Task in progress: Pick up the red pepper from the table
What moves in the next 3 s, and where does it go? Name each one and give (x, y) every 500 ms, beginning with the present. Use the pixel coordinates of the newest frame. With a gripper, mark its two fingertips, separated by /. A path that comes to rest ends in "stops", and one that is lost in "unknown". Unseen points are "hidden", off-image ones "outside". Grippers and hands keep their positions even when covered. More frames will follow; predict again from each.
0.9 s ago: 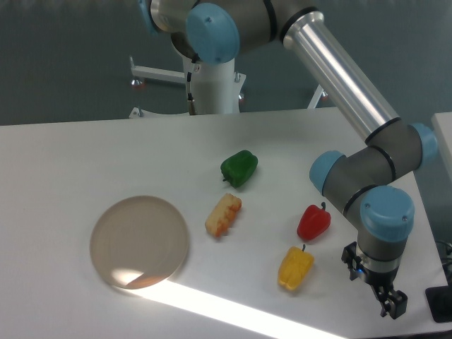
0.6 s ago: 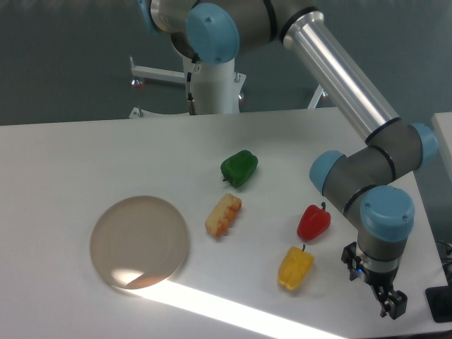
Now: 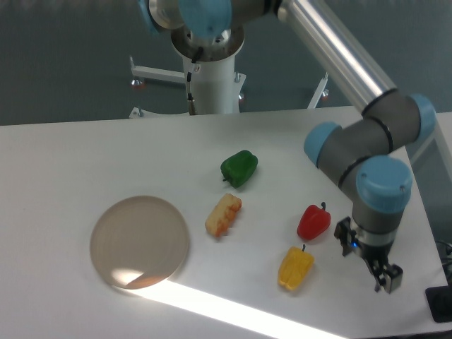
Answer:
gripper: (380, 295)/(350, 262) (353, 247)/(325, 216) (331, 237)/(304, 208) (326, 232)/(300, 204) (326, 230)/(299, 204) (324, 231)/(299, 207) (324, 223)/(309, 208)

